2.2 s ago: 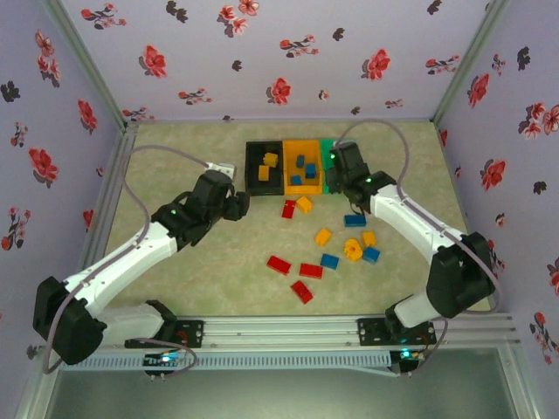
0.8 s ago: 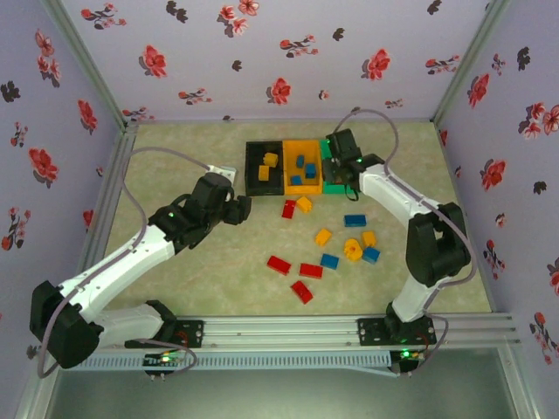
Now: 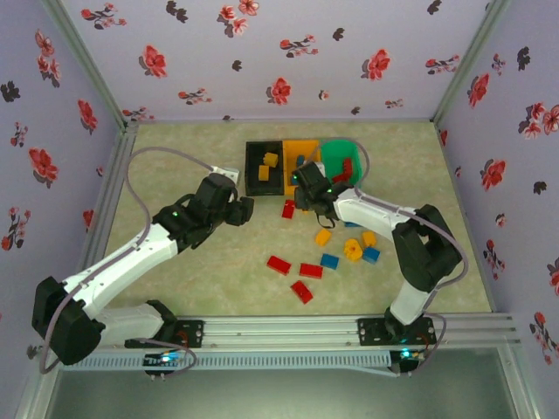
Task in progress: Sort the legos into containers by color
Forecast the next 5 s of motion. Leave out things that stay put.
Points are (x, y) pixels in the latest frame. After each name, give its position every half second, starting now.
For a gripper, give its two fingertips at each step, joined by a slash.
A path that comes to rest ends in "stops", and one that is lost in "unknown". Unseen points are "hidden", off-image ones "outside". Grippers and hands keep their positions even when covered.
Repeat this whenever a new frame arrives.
yellow lego brick: (323, 237) (323, 237) (323, 237) hidden hidden hidden hidden hidden hidden hidden (259, 165)
robot's left gripper: (225, 197)/(248, 202) (249, 202)/(270, 208) (292, 217)/(311, 226) (315, 231)/(331, 242) (317, 238)/(326, 243) (312, 219)/(320, 224) (263, 172)/(272, 174) (254, 154)/(273, 157) (238, 165)/(259, 168) (236, 177)/(258, 181) (237, 178)/(259, 184)
robot's right gripper: (302, 196)/(314, 196) (303, 202)/(316, 201) (345, 190)/(358, 192) (351, 194)/(364, 197) (352, 194)/(365, 197) (353, 194)/(366, 196) (331, 202)/(343, 203) (309, 213)/(321, 213) (288, 213)/(305, 213) (279, 210)/(297, 211) (283, 211)/(299, 212)

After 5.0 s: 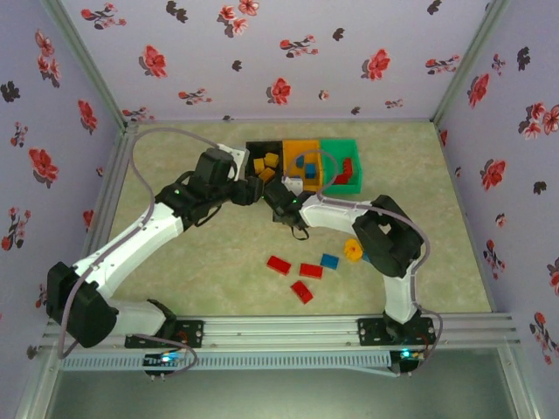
robot's left gripper: (237, 178)/(259, 184) (240, 180)/(262, 186) (242, 181)/(264, 188) (249, 187)/(271, 197) (254, 193)/(275, 205) (254, 193)/(276, 206) (258, 195)/(280, 208) (266, 201)/(287, 213) (285, 208)/(307, 213) (294, 209)/(315, 217) (294, 203)/(313, 215)
robot's right gripper: (283, 211)/(299, 212) (286, 210)/(298, 210) (285, 210)/(293, 210) (297, 194)/(306, 194) (340, 171)/(349, 173) (334, 158)/(350, 161) (334, 166)/(350, 167) (328, 186)/(343, 186) (345, 186)/(361, 189) (353, 187)/(370, 190) (355, 189)/(372, 192)

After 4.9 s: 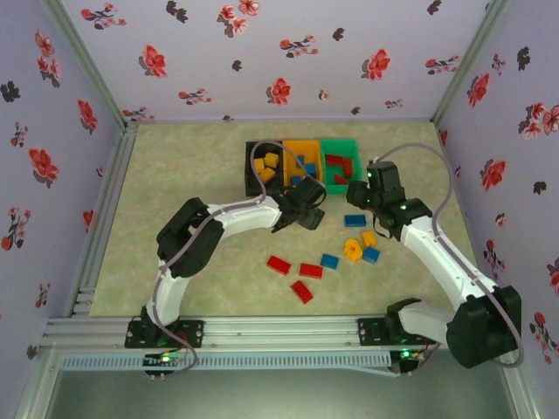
robot's left gripper: (295, 204)/(315, 215) (294, 200)/(313, 212) (297, 199)/(314, 211) (300, 203)/(316, 215) (301, 198)/(317, 209) (299, 196)/(314, 205) (299, 199)/(312, 208) (300, 202)/(310, 209) (292, 182)/(304, 188) (259, 158)/(272, 161) (256, 158)/(274, 161)
robot's right gripper: (355, 189)/(371, 192) (358, 192)/(374, 195) (361, 193)/(377, 196) (362, 194)/(378, 197) (362, 193)/(378, 197) (363, 193)/(380, 197) (363, 193)/(380, 197) (364, 193)/(380, 197) (364, 199)/(380, 202) (361, 202)/(377, 206) (360, 203)/(376, 206)

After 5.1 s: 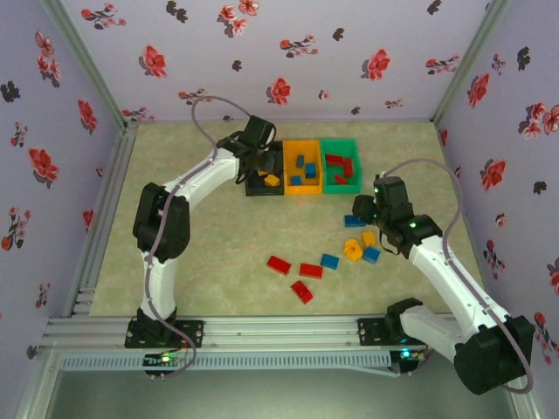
long blue lego brick: (355, 221) hidden hidden (355, 221) hidden hidden hidden hidden (306, 178) stops
robot's left gripper: (256, 158)/(274, 161) (254, 168)/(272, 172) (260, 190)/(278, 198) (263, 209)/(281, 220) (265, 209)/(283, 221) (263, 207)/(281, 219) (260, 205)/(278, 217) (253, 203)/(272, 215) (249, 205)/(269, 217) (247, 214)/(268, 225) (253, 243)/(274, 251)
robot's right gripper: (360, 203)/(375, 206) (355, 213)/(372, 216) (346, 222)/(370, 225) (344, 218)/(370, 220) (344, 219)/(365, 221) (343, 215)/(361, 217) (328, 185)/(346, 185) (303, 160)/(321, 160) (298, 157)/(319, 157) (308, 166)/(330, 166) (317, 182)/(340, 182)

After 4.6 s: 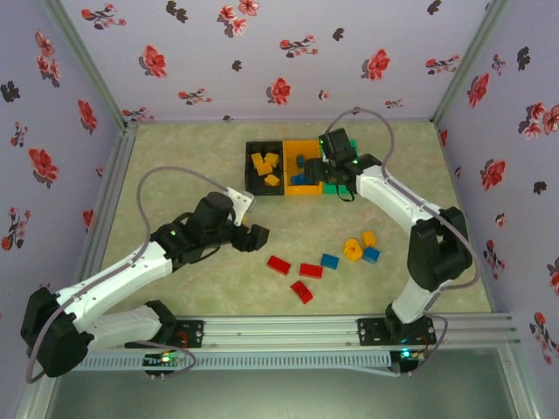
robot's left gripper: (247, 220)/(267, 230) (256, 248)/(277, 257) (272, 256)/(293, 267) (267, 258)/(288, 271) (269, 257)/(288, 268) (271, 254)/(291, 266) (276, 249)/(291, 259) (296, 192)/(313, 201) (313, 157)/(329, 165) (328, 148)/(346, 158) (319, 142)/(339, 153)
robot's right gripper: (311, 170)/(333, 170) (318, 184)/(340, 183) (319, 186)/(342, 186) (320, 186)/(343, 186) (321, 186)/(345, 186) (322, 186)/(346, 186) (334, 183)/(358, 184) (355, 196)/(380, 200) (359, 205)/(383, 210) (355, 211)/(378, 216) (353, 211)/(376, 216)

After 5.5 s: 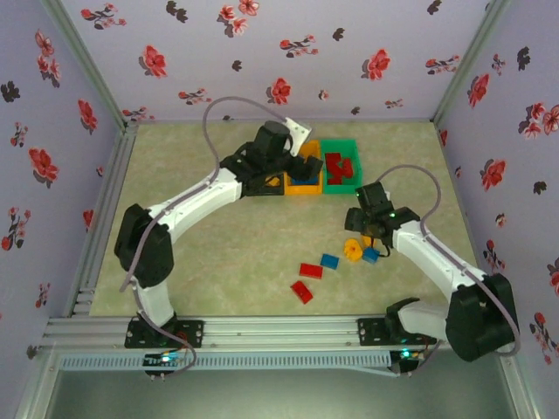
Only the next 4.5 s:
yellow lego brick: (369, 238) (369, 238) (369, 238) (367, 237) hidden hidden (271, 163) (267, 163) stops
robot's left gripper: (297, 148)/(319, 161) (278, 177)/(299, 190) (268, 189)/(289, 202) (263, 192)/(284, 204) (257, 192)/(278, 205) (253, 190)/(275, 203) (247, 191)/(270, 204) (246, 192)/(270, 205) (279, 218)/(299, 233) (295, 247)/(320, 258)
robot's right gripper: (354, 220)/(376, 225) (359, 228)/(378, 233) (360, 234)/(377, 239) (361, 236)/(372, 239) (349, 206)/(358, 207) (294, 162)/(303, 162) (262, 149)/(275, 149) (270, 151)/(287, 150) (312, 172)/(331, 172) (340, 191)/(361, 194)

